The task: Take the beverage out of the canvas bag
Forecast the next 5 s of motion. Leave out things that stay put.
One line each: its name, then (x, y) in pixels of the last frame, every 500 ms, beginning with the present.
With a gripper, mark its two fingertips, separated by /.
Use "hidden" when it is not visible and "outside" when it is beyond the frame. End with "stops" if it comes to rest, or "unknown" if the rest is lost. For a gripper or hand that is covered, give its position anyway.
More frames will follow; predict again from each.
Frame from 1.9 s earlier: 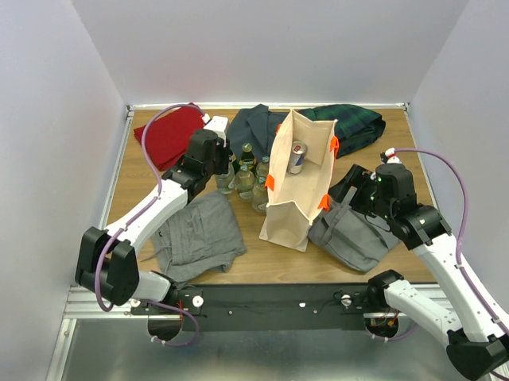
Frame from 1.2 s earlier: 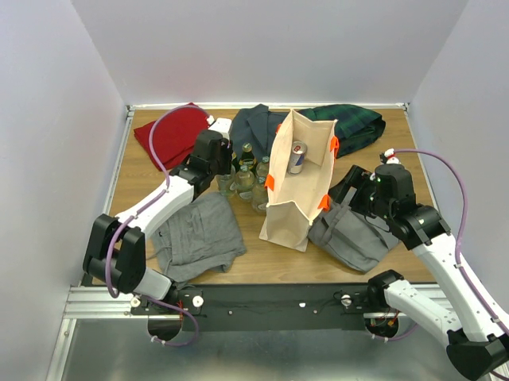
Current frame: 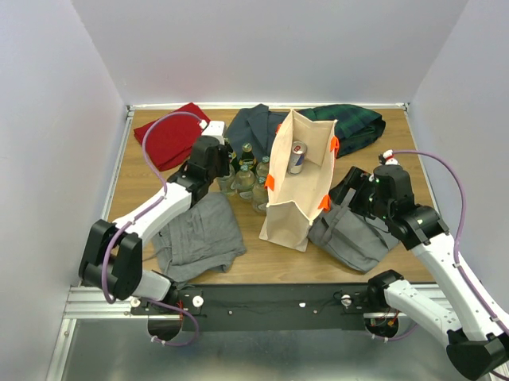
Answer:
robot's left gripper: (221, 160)/(229, 161) (222, 159)/(230, 160) (220, 157)/(235, 159) (215, 151)/(236, 153) (229, 124)/(255, 132) (282, 129)/(304, 148) (308, 148)/(326, 167) (298, 145)/(318, 163) (298, 145)/(316, 164) (295, 143)/(312, 162) (290, 136)/(308, 154)
robot's right gripper: (329, 193)/(352, 202) (329, 193)/(352, 203) (329, 193)/(351, 203) (329, 193)/(351, 203) (332, 193)/(354, 203) (334, 194)/(356, 204) (339, 195)/(362, 205) stops

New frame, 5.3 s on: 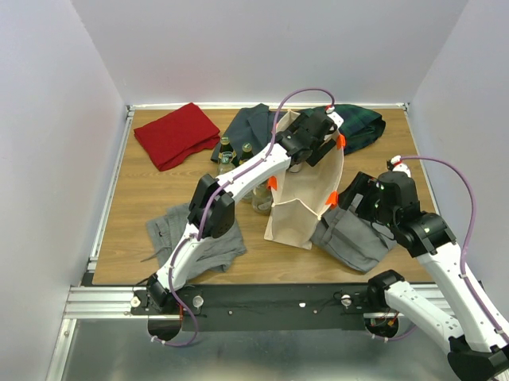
robot's left gripper: (290, 135)/(308, 153) (292, 137)/(310, 155) (294, 140)/(311, 156) (295, 142)/(306, 152) (298, 146)/(306, 154) (301, 153)/(311, 164) (295, 148)/(312, 166) (290, 143)/(308, 161) (287, 142)/(306, 159) (293, 147)/(311, 165) (291, 145)/(310, 162)

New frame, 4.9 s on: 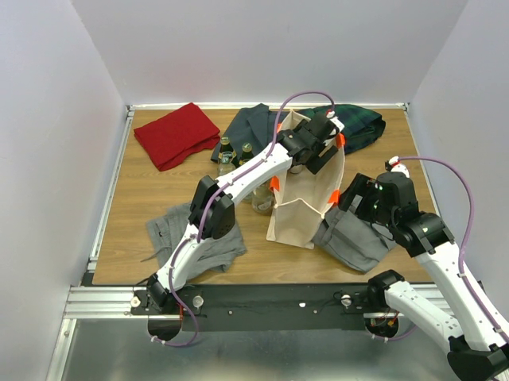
robot's left gripper: (292, 146)/(311, 163) (290, 141)/(308, 159) (291, 144)/(308, 162) (295, 150)/(310, 165) (296, 151)/(312, 165) (297, 152)/(313, 164) (298, 154)/(311, 163) stops

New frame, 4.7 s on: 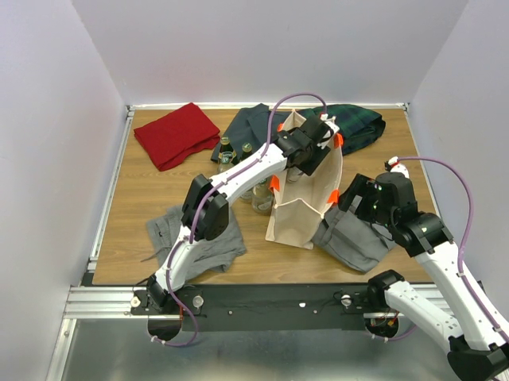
silver and blue drink can: (297, 166) (298, 164) (300, 162) (302, 158) (303, 155) (305, 154) (304, 152) (301, 151) (300, 146) (295, 143) (281, 144)
robot's left gripper: (297, 158)/(309, 169) (299, 156)/(312, 167) (301, 155)/(314, 166) (302, 150)/(315, 161) (302, 148)/(317, 158) (304, 145)/(318, 155) (302, 138)/(317, 148) (298, 139)/(314, 150) (293, 131)/(310, 142) (286, 128)/(304, 140) (271, 124)/(290, 136)

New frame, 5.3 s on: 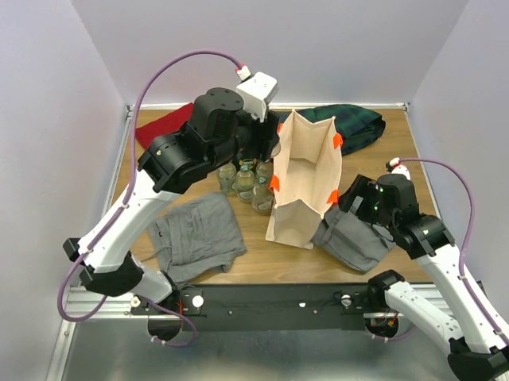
silver and blue drink can: (270, 144) hidden hidden hidden hidden hidden hidden hidden hidden (244, 202) (244, 202)
robot's left gripper: (259, 127)/(278, 137) (240, 143)/(260, 151) (235, 167)/(253, 174) (230, 185)/(248, 191) (233, 195)/(250, 200) (235, 199)/(252, 204) (237, 198)/(254, 203) (239, 198)/(255, 202) (236, 196)/(252, 200) (237, 197)/(253, 201) (234, 194)/(257, 200)

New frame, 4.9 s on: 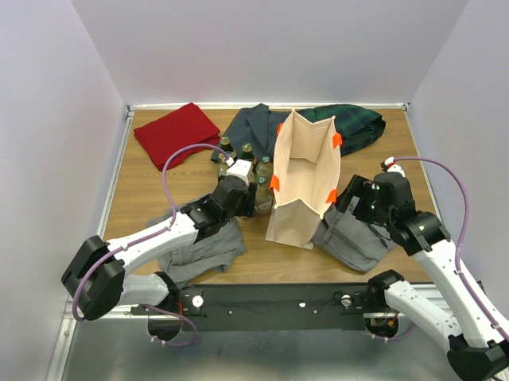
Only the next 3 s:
robot's left gripper: (236, 196)/(254, 201) (233, 191)/(258, 197) (235, 169)/(262, 176) (239, 146)/(267, 158) (208, 132)/(235, 139) (163, 121)/(191, 121) (155, 133)/(183, 130)
robot's right gripper: (336, 201)/(361, 210) (335, 201)/(360, 210) (335, 201)/(360, 210) (341, 199)/(368, 209) (358, 184)/(386, 194) (367, 163)/(395, 176) (382, 154)/(408, 165)

